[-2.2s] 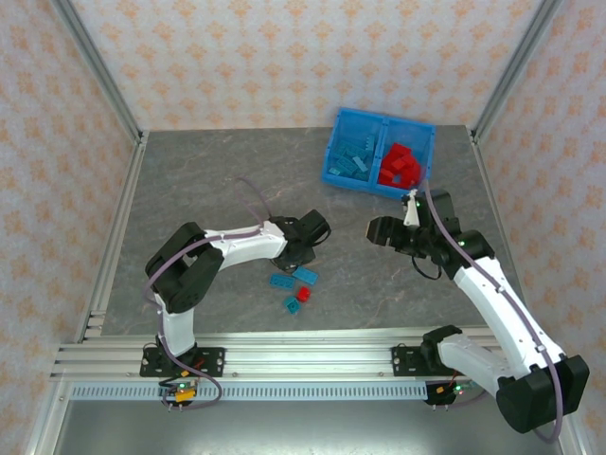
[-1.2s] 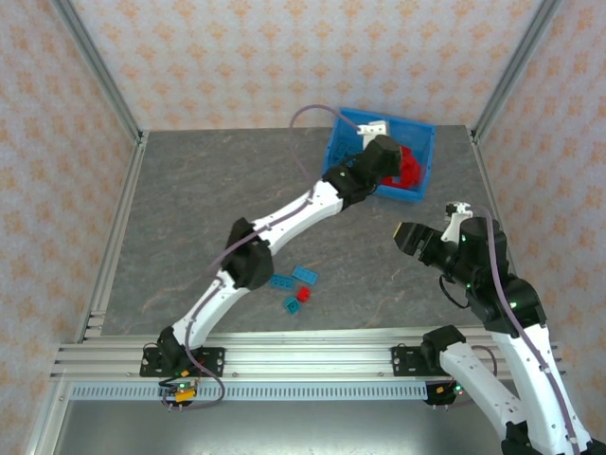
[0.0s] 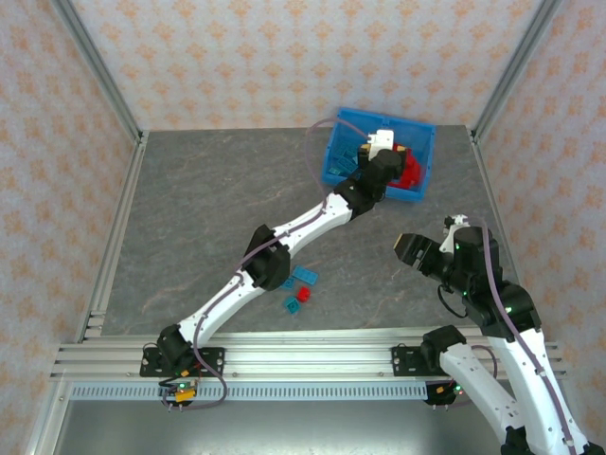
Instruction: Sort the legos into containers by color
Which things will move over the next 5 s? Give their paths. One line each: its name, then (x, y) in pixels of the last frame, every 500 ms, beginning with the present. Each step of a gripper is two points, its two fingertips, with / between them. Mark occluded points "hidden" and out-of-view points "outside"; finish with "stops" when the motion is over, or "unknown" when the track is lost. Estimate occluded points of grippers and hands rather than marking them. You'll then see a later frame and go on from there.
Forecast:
long blue lego brick: (305, 275) (305, 275) (305, 275) hidden hidden hidden hidden hidden hidden (354, 153) hidden
robot's left gripper: (369, 146)/(396, 147) (325, 145)/(358, 146) (256, 196)/(292, 218) (251, 270)/(259, 309) (252, 278)/(256, 318) (251, 278)/(255, 318) (249, 273)/(256, 312) (245, 261)/(259, 298) (245, 261)/(259, 297) (245, 260)/(257, 297) (248, 272)/(251, 310)
robot's right gripper: (400, 240)/(422, 250) (389, 238)/(410, 248) (326, 256)/(349, 258) (300, 276)/(321, 268) (301, 286)/(317, 277) (306, 278)/(314, 274) (317, 216)/(326, 215) (353, 148)/(361, 150) (354, 136)/(363, 138) (349, 136)/(364, 139) (306, 186)/(325, 182)

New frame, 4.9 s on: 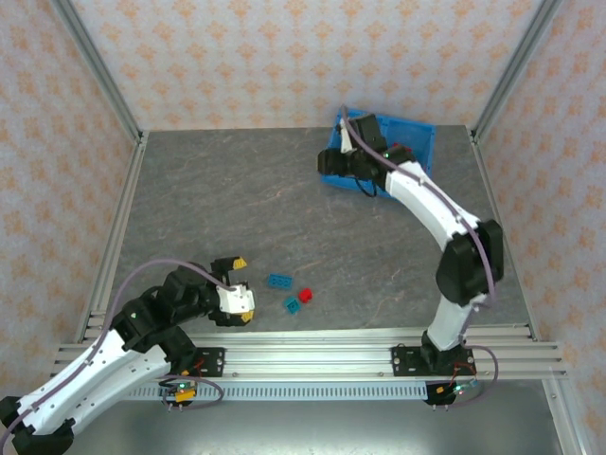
long blue lego brick: (279, 281) (279, 281) (279, 281) (283, 265) (286, 254) hidden hidden hidden hidden (351, 141) (351, 141)
robot's left gripper: (246, 266)/(252, 305) (249, 279)/(248, 317) (249, 279)/(248, 317) (249, 278)/(248, 316) (246, 273)/(251, 310) (237, 256)/(255, 290) (244, 235)/(266, 269) (238, 218)/(270, 240) (251, 220)/(285, 231) (289, 265)/(316, 276) (301, 290)/(316, 298)
robot's right gripper: (322, 163)/(341, 163) (281, 281)/(297, 266) (279, 293)/(293, 276) (283, 283)/(290, 276) (296, 239)/(304, 236) (350, 163)/(359, 165) (345, 126)/(353, 129) (342, 129)/(355, 134) (346, 133)/(362, 138) (344, 204)/(366, 206) (365, 235)/(390, 238)

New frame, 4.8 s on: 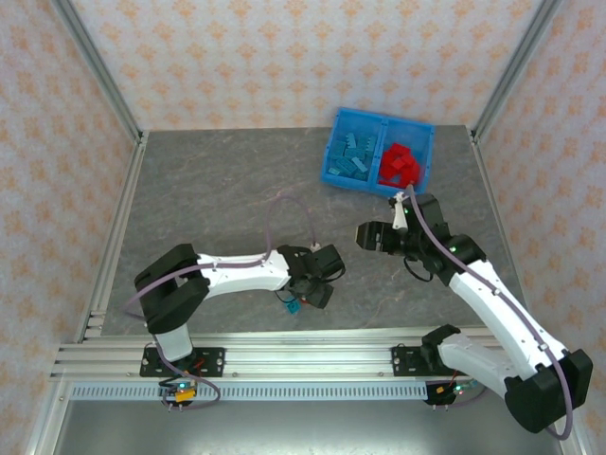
small red lego brick: (305, 295) hidden hidden hidden hidden hidden hidden (388, 174) stops
robot's left gripper: (301, 286)/(321, 296) (301, 293)/(309, 297) (323, 272)/(330, 276) (390, 194)/(397, 197) (396, 169)/(402, 173) (380, 148)/(400, 156) (401, 154)/(424, 172) (311, 191)/(343, 224) (275, 260)/(300, 294) (250, 297)/(276, 327) (243, 296)/(270, 324)
robot's right gripper: (360, 233)/(385, 236) (369, 233)/(395, 237) (366, 256)/(391, 259) (408, 243)/(435, 252) (410, 247)/(437, 257) (410, 247)/(437, 258) (412, 246)/(438, 257) (370, 228)/(396, 235) (305, 280)/(334, 270) (283, 310)/(309, 293) (293, 305)/(305, 297)

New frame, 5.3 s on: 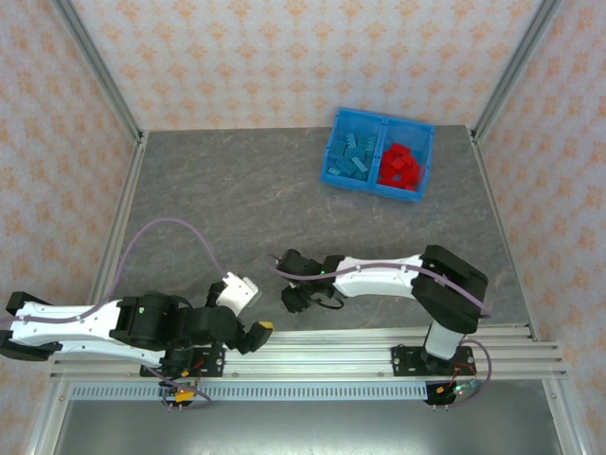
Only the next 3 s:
robot's left gripper: (243, 295)/(270, 323) (241, 272)/(272, 295) (237, 242)/(270, 252) (240, 229)/(270, 235) (239, 230)/(269, 237) (213, 222)/(247, 226) (191, 221)/(228, 223)
robot's right gripper: (290, 301)/(298, 296) (322, 233)/(331, 233) (343, 163)/(351, 165) (348, 131)/(355, 134) (342, 129)/(354, 135) (350, 143)/(366, 149) (401, 196)/(427, 206)

